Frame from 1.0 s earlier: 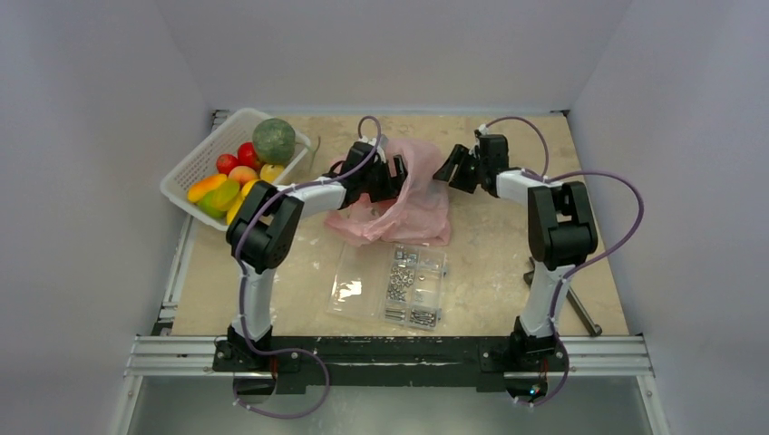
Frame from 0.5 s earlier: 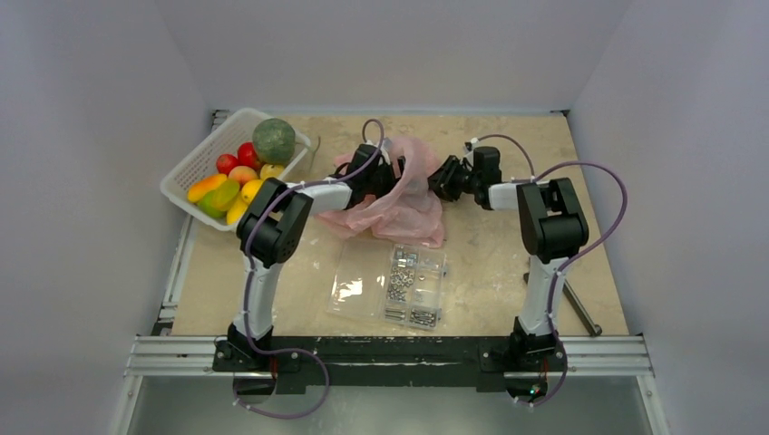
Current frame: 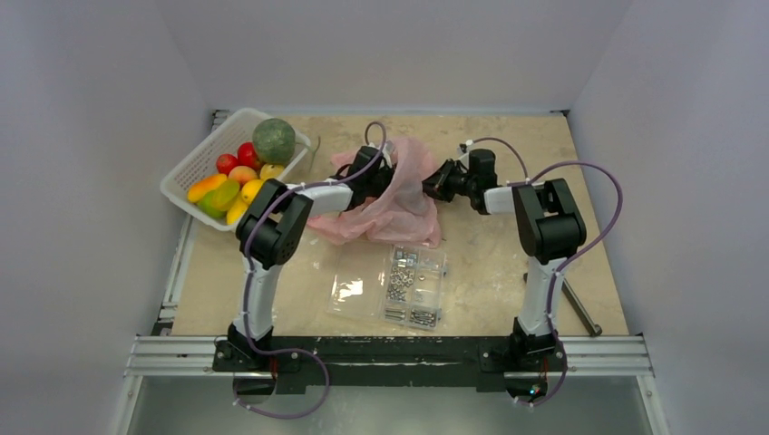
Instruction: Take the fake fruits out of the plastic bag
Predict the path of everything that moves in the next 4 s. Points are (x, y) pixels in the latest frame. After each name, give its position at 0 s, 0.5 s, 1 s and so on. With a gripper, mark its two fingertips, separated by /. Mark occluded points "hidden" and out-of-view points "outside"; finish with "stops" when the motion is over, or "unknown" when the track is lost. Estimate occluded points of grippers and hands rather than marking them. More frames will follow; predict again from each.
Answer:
pink plastic bag: (384, 196) (401, 188) (408, 181) (421, 174) (427, 171) stops
dark green fake avocado: hidden (376, 201) (333, 197) (268, 179) (242, 159) (237, 154) stops
robot's left gripper: (407, 201)/(419, 197) (378, 187)/(392, 186) (336, 186)/(353, 187) (242, 182)/(261, 177) (228, 148)/(245, 141) (216, 157)/(245, 145) (218, 155)/(252, 138) (204, 185)/(249, 185) (207, 199)/(252, 204)
robot's right gripper: (415, 187)/(415, 188) (431, 172)/(432, 172) (444, 168)/(445, 169) (459, 149)/(465, 150) (464, 129)/(485, 132) (459, 128)/(481, 130) (434, 135)/(464, 132) (477, 150)/(516, 144) (537, 162)/(578, 162)

